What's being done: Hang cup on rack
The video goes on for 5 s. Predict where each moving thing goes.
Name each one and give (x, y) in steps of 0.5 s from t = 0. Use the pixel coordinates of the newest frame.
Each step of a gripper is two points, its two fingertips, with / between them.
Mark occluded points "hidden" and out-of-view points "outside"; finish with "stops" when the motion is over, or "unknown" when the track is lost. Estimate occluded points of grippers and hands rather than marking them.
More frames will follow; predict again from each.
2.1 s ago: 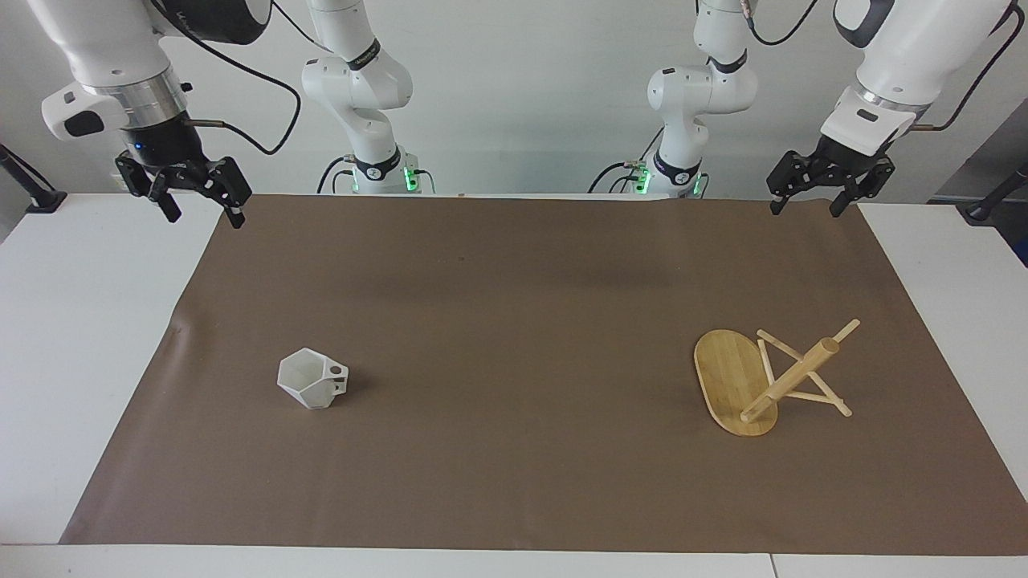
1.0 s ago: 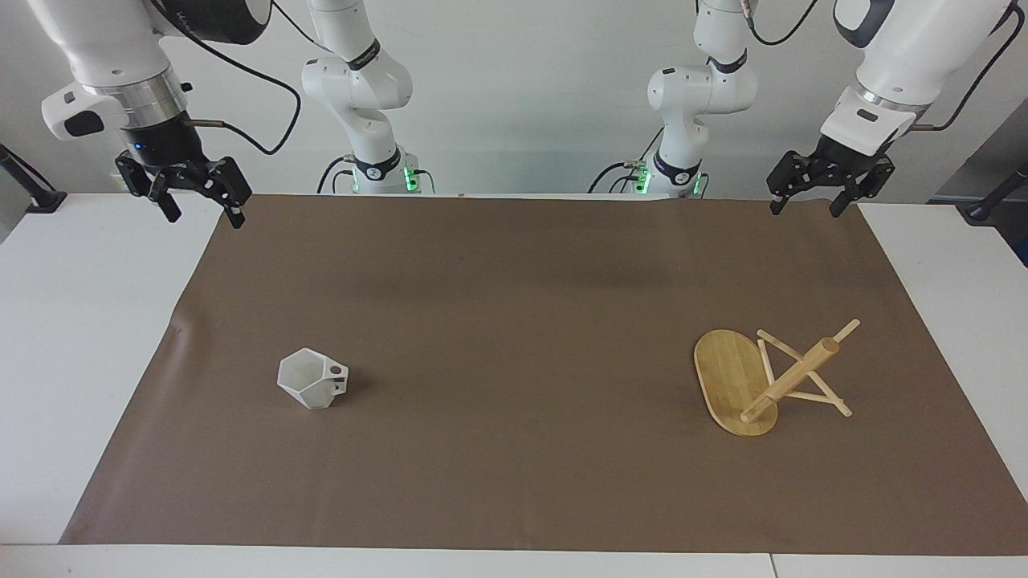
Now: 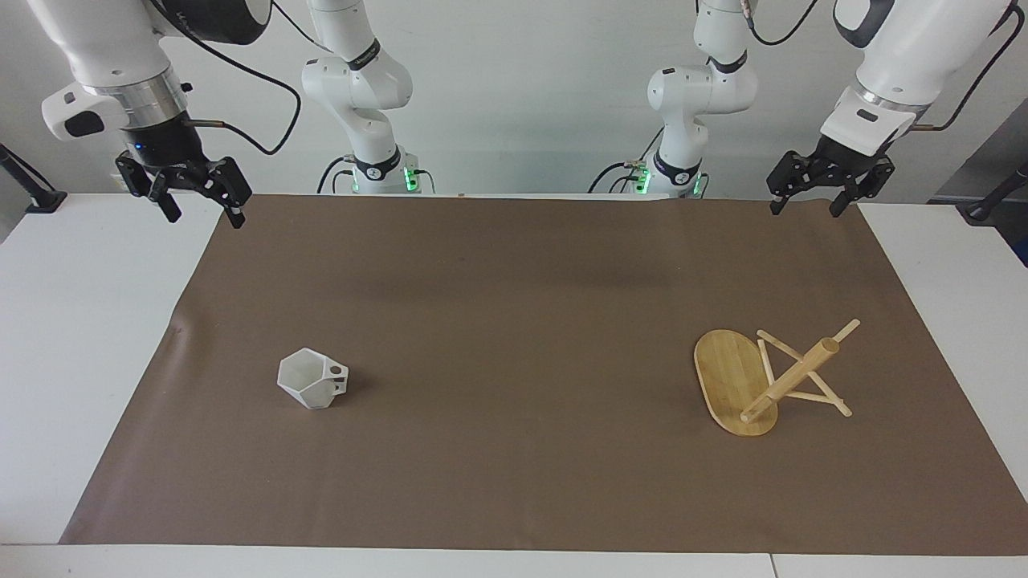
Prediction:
robot's right gripper: (177, 218)/(237, 224) (177, 218)/(237, 224) (183, 222)/(241, 227) (184, 222)/(243, 228) (184, 222)/(243, 228) (185, 222)/(243, 228) (183, 227)/(242, 232) (208, 292)/(263, 293) (224, 357)/(276, 358) (232, 370)/(284, 370) (249, 382)/(299, 381)

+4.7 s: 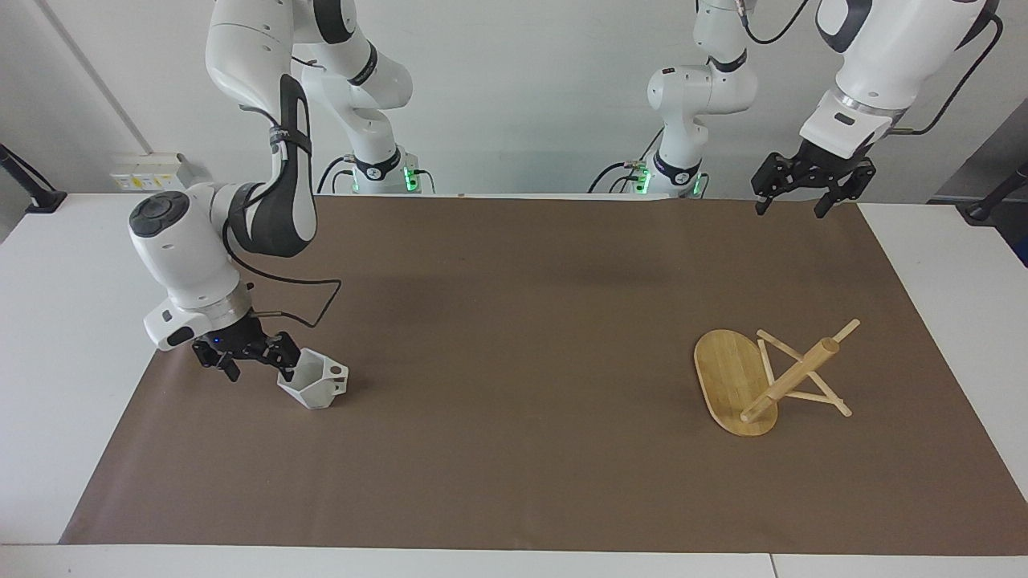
white hexagonal cup: (312, 379) (312, 379) (312, 379) (312, 379) (312, 379) (312, 379) (315, 380) (347, 379) (409, 369) (547, 313) (630, 249)
robot's left gripper: (763, 211)/(817, 213) (761, 211)/(816, 214) (761, 211)/(816, 214) (766, 211)/(821, 214) (768, 216)/(824, 218) (764, 217)/(819, 220) (762, 220)/(816, 221) (750, 220)/(797, 214) (731, 219)/(758, 199) (735, 212)/(740, 182) (740, 230)/(726, 193)
robot's right gripper: (238, 378)/(289, 378) (249, 383)/(300, 381) (250, 384)/(300, 379) (257, 384)/(301, 380) (267, 384)/(294, 383) (278, 385)/(294, 384) (286, 385)/(289, 385) (290, 386)/(293, 385) (383, 373)/(385, 372) (511, 326)/(513, 324) (605, 262)/(607, 260)

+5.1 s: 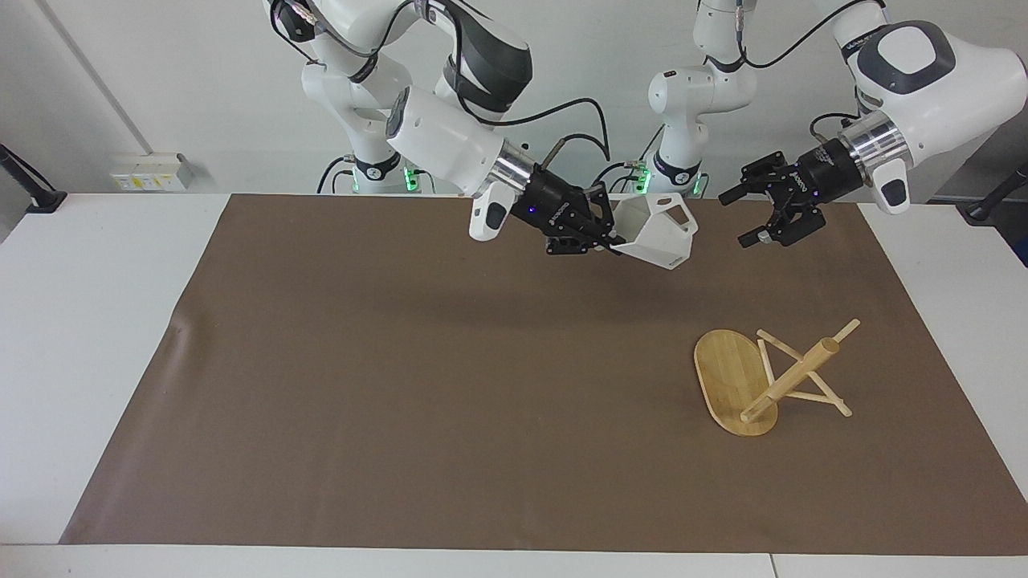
white hexagonal cup: (654, 231) (678, 212) (679, 210) (679, 210) (678, 213) (673, 214) (671, 214) (671, 214) (666, 233) (662, 275) (678, 303)
robot's left gripper: (742, 240)/(723, 202) (728, 259)/(709, 218) (721, 255)/(700, 213) (709, 253)/(688, 210) (697, 248)/(683, 218) (694, 248)/(680, 217) (694, 248)/(680, 217) (695, 249)/(681, 218) (694, 261)/(678, 229) (688, 293)/(663, 262) (709, 312)/(679, 285)
robot's right gripper: (622, 250)/(624, 247) (645, 233)/(647, 230) (648, 231)/(650, 229) (647, 232)/(650, 229) (645, 235)/(648, 233) (638, 241)/(657, 222) (617, 252)/(657, 211) (534, 288)/(578, 254) (351, 287)/(407, 278) (238, 283)/(295, 289) (207, 278)/(263, 287)

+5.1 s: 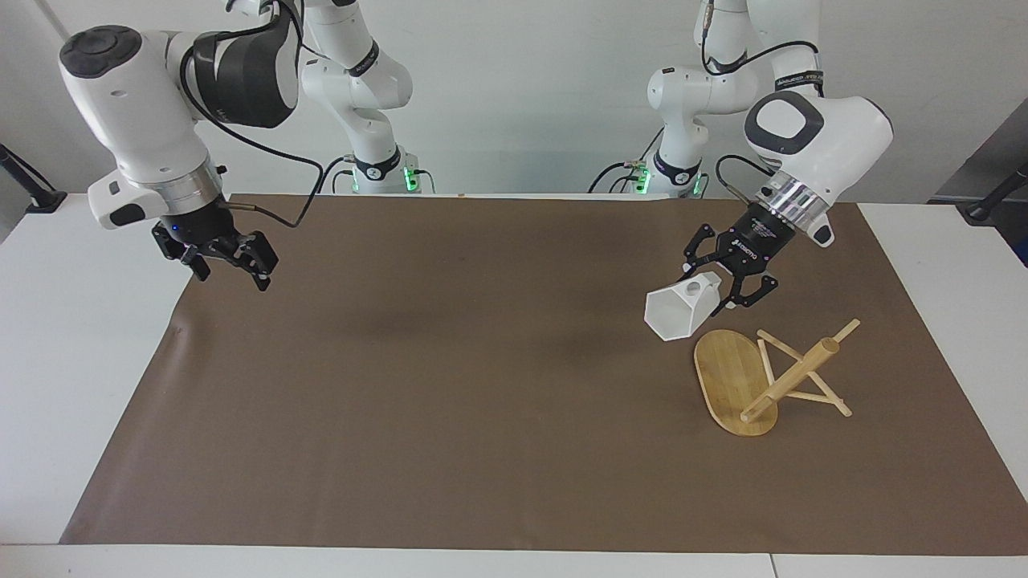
white hexagonal cup: (681, 307) (698, 320) (707, 333) (717, 341) (730, 351) (740, 355) (747, 358) (756, 361) (763, 364) (767, 367) (766, 371)
robot's left gripper: (712, 314)/(681, 287) (727, 322)/(694, 298) (732, 333)/(697, 313) (743, 338)/(707, 319) (751, 346)/(715, 329) (756, 348)/(720, 332) (760, 350)/(724, 336) (764, 352)/(729, 339) (768, 354)/(733, 342) (778, 356)/(744, 345) (787, 354)/(740, 340)
robot's right gripper: (207, 277)/(263, 286) (206, 270)/(262, 279) (226, 242)/(281, 251) (196, 238)/(252, 245) (192, 237)/(249, 244) stops

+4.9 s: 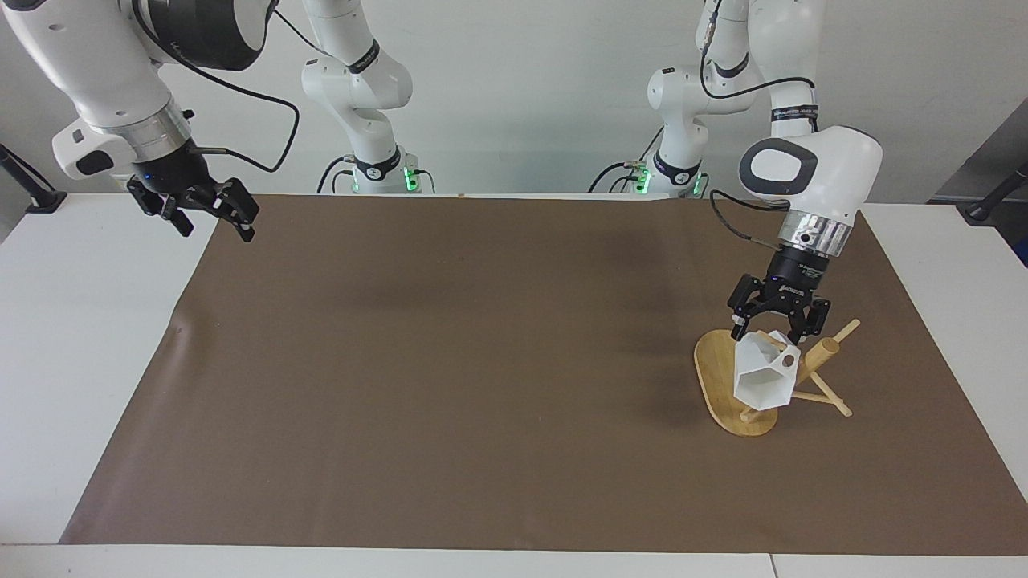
robot's left gripper: (786, 354)/(740, 341) (781, 353)/(732, 337) (790, 319)/(738, 296) (798, 289)/(745, 264) (806, 286)/(761, 256) (812, 284)/(792, 253) (812, 269)/(819, 245) (825, 234)/(865, 219) (800, 225)/(854, 222) (791, 228)/(846, 227) (795, 205)/(852, 205)

